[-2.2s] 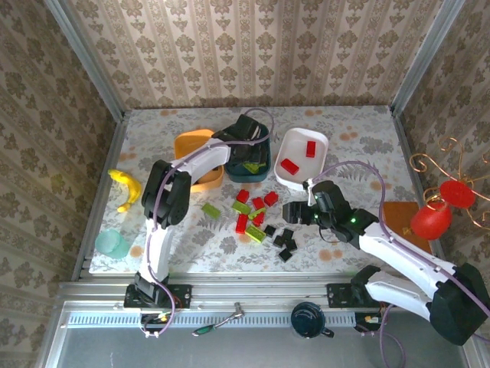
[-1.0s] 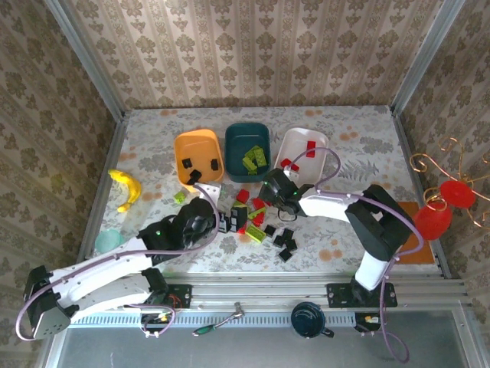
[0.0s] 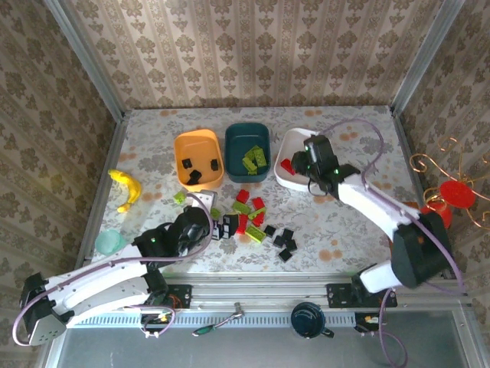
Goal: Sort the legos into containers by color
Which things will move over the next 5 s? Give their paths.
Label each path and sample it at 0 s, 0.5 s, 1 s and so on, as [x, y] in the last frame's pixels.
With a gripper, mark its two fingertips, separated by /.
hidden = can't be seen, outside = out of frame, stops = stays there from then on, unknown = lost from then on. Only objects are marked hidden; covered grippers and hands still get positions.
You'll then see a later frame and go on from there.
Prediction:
long green lego brick: [256, 234] [256, 234] [256, 234] hidden [256, 234] hidden hidden hidden hidden [236, 167] [236, 167]
robot's left gripper: [207, 206]/[234, 211] [206, 212]/[233, 216] [205, 213]/[232, 216] [202, 214]/[229, 215] [200, 214]/[226, 215] [198, 215]/[224, 215] [197, 214]/[223, 215] [197, 214]/[223, 214] [205, 216]/[231, 218] [234, 217]/[253, 224] [244, 222]/[251, 225]
robot's right gripper: [297, 156]/[305, 159] [291, 147]/[308, 152] [278, 198]/[296, 196] [260, 248]/[275, 236] [247, 235]/[257, 225] [248, 236]/[257, 226] [245, 227]/[251, 222] [238, 155]/[245, 153] [234, 147]/[252, 144] [256, 167]/[276, 165] [273, 170]/[293, 169]

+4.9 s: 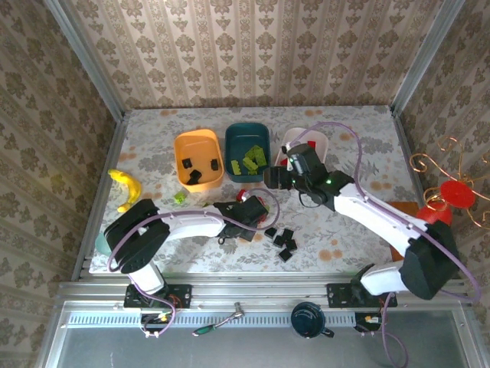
long red lego brick: hidden [269, 182] [302, 147] [304, 151] [306, 154] stops
black lego brick: [270, 232] [270, 232] [270, 232] hidden hidden hidden hidden hidden [215, 175] stops
robot's left gripper: [243, 222]/[252, 225] [263, 185]/[271, 187] [298, 145]/[307, 147] [284, 143]/[308, 145] [226, 157]/[252, 160] [199, 197]/[224, 197] [184, 211]/[209, 208] [181, 215]/[206, 212] [189, 214]/[215, 212] [197, 214]/[222, 214] [199, 214]/[223, 214]
robot's right gripper: [268, 170]/[289, 169] [298, 179]/[319, 182] [303, 186]/[325, 188] [276, 225]/[295, 218] [261, 234]/[277, 223] [260, 233]/[266, 229] [204, 178]/[210, 175] [186, 161]/[202, 156] [238, 193]/[256, 188] [278, 230]/[298, 226] [279, 225]/[297, 228]

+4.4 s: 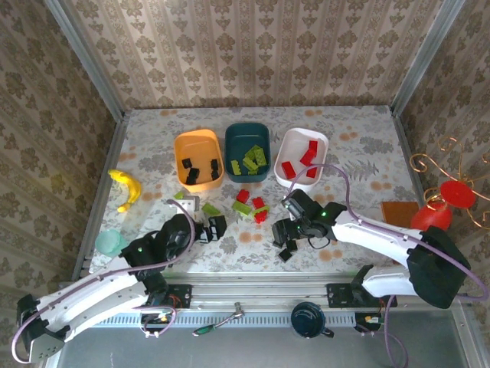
black lego brick: hidden hidden hidden [288, 231] hidden hidden [198, 182] stops
black lego brick: [279, 241] [279, 241] [279, 241] [279, 241] [279, 241] [279, 241] [279, 241] hidden hidden hidden [188, 175]
robot's right gripper: [276, 230]/[296, 225] [278, 226]/[297, 228] [281, 227]/[295, 230] [277, 210]/[285, 211] [209, 168]/[215, 167] [198, 162]/[215, 158] [254, 211]/[271, 205] [269, 245]/[285, 234] [271, 241]/[278, 236] [221, 192]/[227, 189] [189, 162]/[200, 159]

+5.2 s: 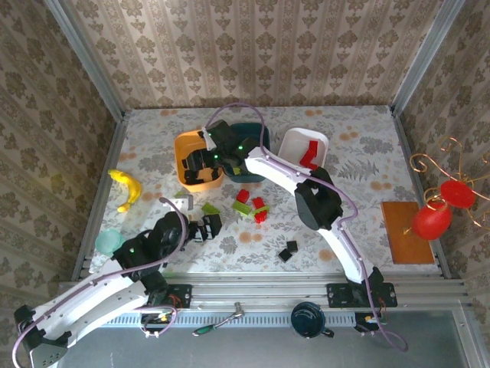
black lego brick: [285, 255] [285, 255] hidden hidden hidden hidden hidden hidden [207, 168] hidden hidden
robot's left gripper: [191, 214]/[216, 213] [240, 224]/[263, 235] [283, 240]/[297, 254] [282, 248]/[291, 258] [265, 236]/[271, 241] [198, 168]/[205, 167] [189, 152]/[208, 148] [195, 150]/[224, 149] [183, 197]/[211, 198] [170, 217]/[197, 213] [174, 223]/[200, 218]
robot's right gripper: [189, 160]/[205, 156] [256, 160]/[274, 162] [299, 171]/[318, 176] [300, 169]/[317, 174] [294, 165]/[310, 167] [281, 180]/[298, 180] [287, 218]/[308, 218] [285, 243]/[306, 240] [274, 236]/[280, 234] [208, 168]/[214, 167] [198, 160]/[214, 158]

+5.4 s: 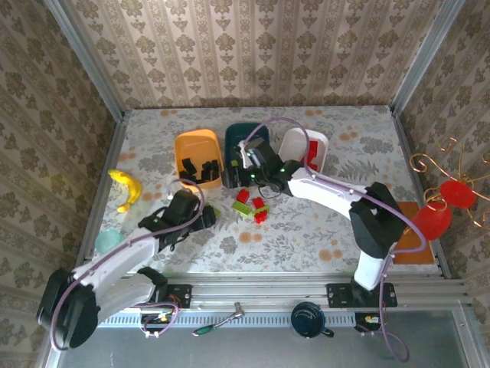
long green lego brick: [211, 211] hidden [211, 213] [216, 215] [229, 198] [244, 167] [250, 155] stops
small red lego brick: [260, 217] [260, 217] [260, 217] [260, 217] [260, 217] [260, 217] [260, 217] hidden hidden hidden [296, 170]
robot's left gripper: [186, 218]/[209, 210] [196, 212]/[218, 205] [202, 209]/[219, 205] [211, 210]/[219, 209] [239, 168]/[246, 167] [243, 141]/[258, 140] [236, 143]/[263, 142] [211, 191]/[238, 191] [203, 196]/[230, 194] [201, 198]/[228, 196] [201, 204]/[228, 202]
robot's right gripper: [223, 174]/[240, 171] [251, 176]/[268, 174] [259, 177]/[276, 175] [260, 176]/[276, 174] [272, 178]/[289, 177] [269, 202]/[286, 198] [255, 223]/[273, 216] [252, 220]/[269, 212] [251, 216]/[261, 211] [267, 198]/[278, 195] [299, 149]/[315, 154]

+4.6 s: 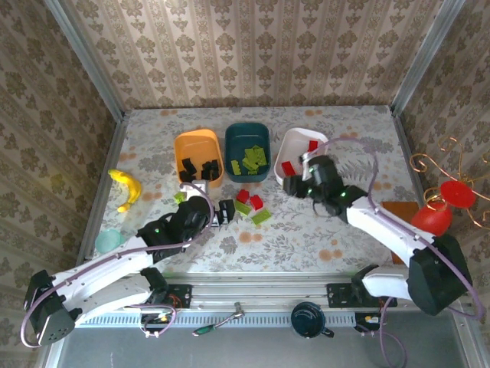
flat green lego plate: [261, 217] [261, 217] hidden hidden hidden hidden hidden [244, 158] [237, 156] stops
robot's left gripper: [201, 200]/[228, 198] [201, 205]/[228, 203] [199, 207]/[226, 205] [197, 208]/[223, 205] [194, 210]/[220, 206] [190, 211]/[216, 207] [185, 215]/[211, 210] [181, 216]/[208, 211] [170, 210]/[192, 203] [171, 203]/[188, 196] [173, 198]/[186, 191]
robot's right gripper: [285, 179]/[296, 178] [296, 145]/[314, 151] [260, 188]/[283, 184] [249, 219]/[270, 206] [250, 221]/[266, 210] [250, 206]/[264, 197] [234, 148]/[249, 145] [235, 155]/[258, 150] [250, 180]/[272, 175] [250, 174]/[272, 169] [250, 173]/[273, 168]

